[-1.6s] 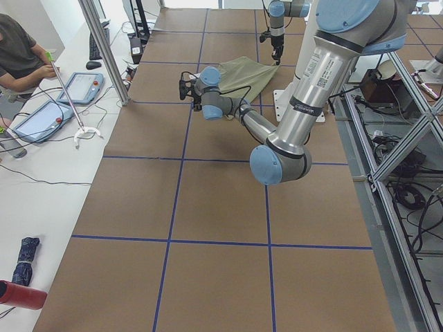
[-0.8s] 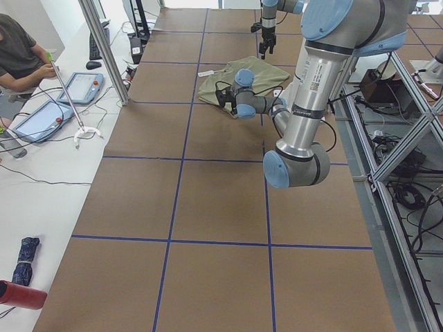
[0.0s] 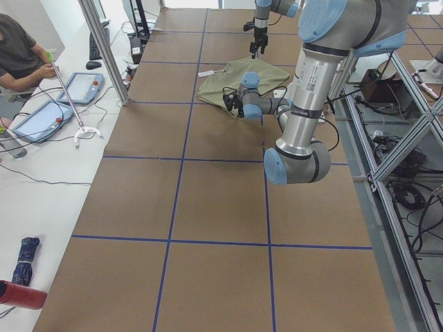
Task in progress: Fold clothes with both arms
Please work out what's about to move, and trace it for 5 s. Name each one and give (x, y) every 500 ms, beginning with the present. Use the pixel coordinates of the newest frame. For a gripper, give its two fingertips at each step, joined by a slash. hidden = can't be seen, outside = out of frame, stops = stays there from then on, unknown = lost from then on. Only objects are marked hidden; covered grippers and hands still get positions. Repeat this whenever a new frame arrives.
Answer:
olive green shirt: (241, 84) (241, 84) (240, 84) (229, 90) (215, 97) (203, 104) stops
robot's left gripper: (239, 117)/(235, 109) (238, 117)/(235, 111) (233, 115)/(232, 115) (214, 119)/(214, 119) (171, 122)/(171, 122) (151, 121)/(151, 120) (153, 120)/(153, 112) (159, 120)/(159, 111) (161, 121)/(161, 113) stops
robot's right gripper: (253, 60)/(261, 55) (253, 60)/(261, 56) (253, 60)/(261, 56) (253, 61)/(261, 56) (253, 61)/(261, 57) (251, 63)/(259, 59) (245, 72)/(253, 68) (240, 83)/(250, 78) (238, 87)/(247, 83) (236, 90)/(246, 86) (237, 91)/(245, 87)

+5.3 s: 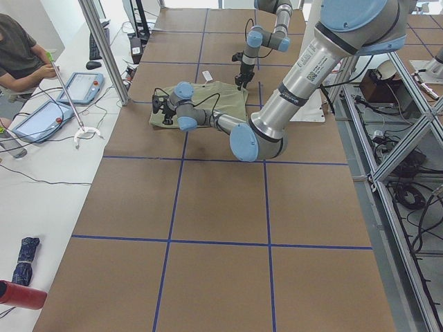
robot's left gripper: (164, 123)/(164, 114) (164, 124)/(164, 115) (165, 123)/(164, 115) (171, 123)/(170, 114) (176, 123)/(175, 114) stops

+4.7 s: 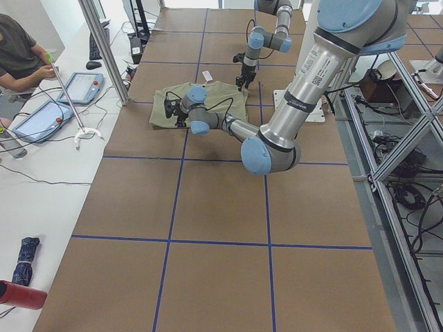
robot's left gripper: (177, 125)/(175, 116) (177, 126)/(175, 117) (177, 126)/(176, 117) (192, 120)/(190, 111) (216, 117)/(212, 109) (239, 117)/(235, 108) (251, 121)/(245, 114) (252, 125)/(247, 117) (252, 126)/(247, 119) (248, 123)/(246, 120) (242, 114)/(242, 114)
robot's right gripper: (239, 91)/(245, 89) (242, 91)/(242, 91) (240, 90)/(240, 90) (240, 88)/(240, 88) (247, 85)/(247, 85) (250, 86)/(250, 85) (250, 86)/(250, 86) (249, 85)/(249, 85) (249, 85)/(249, 85) stops

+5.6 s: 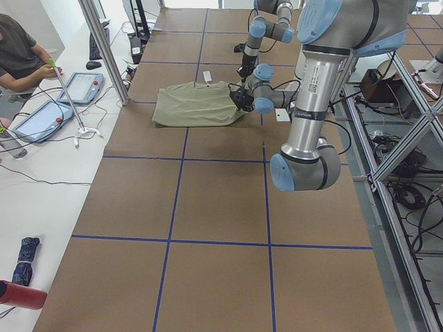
olive green shirt: (199, 104) (191, 104) (183, 104) (182, 105) stops
robot's left gripper: (238, 108)/(237, 108) (212, 96)/(211, 95) (180, 97)/(180, 96) (162, 104)/(162, 104) (156, 115)/(156, 115) (150, 118)/(148, 110) (147, 117)/(146, 108) (153, 128)/(157, 119) (158, 153)/(166, 144) (167, 183)/(178, 164) (183, 187)/(193, 167)
robot's right gripper: (242, 83)/(242, 83) (223, 75)/(223, 75) (191, 74)/(191, 74) (172, 74)/(172, 74) (168, 78)/(169, 78) (163, 79)/(170, 76) (162, 65)/(171, 60) (177, 38)/(182, 33) (197, 19)/(199, 13) (210, 15)/(211, 9) (214, 15)/(215, 9)

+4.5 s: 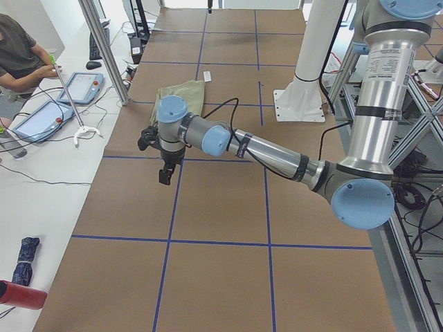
robot's left gripper: (167, 183)/(178, 165) (183, 186)/(193, 167) (189, 190)/(197, 170) (190, 202)/(198, 181) (193, 203)/(200, 181) (194, 202)/(201, 181) (193, 200)/(200, 179) (193, 200)/(200, 179) (193, 200)/(200, 179) (194, 201)/(200, 180) (195, 207)/(202, 185)
robot's right gripper: (210, 15)/(211, 9) (214, 15)/(215, 9) (218, 14)/(220, 9) (219, 13)/(220, 8) (219, 14)/(221, 8) (219, 14)/(220, 8) (218, 14)/(220, 8) stops

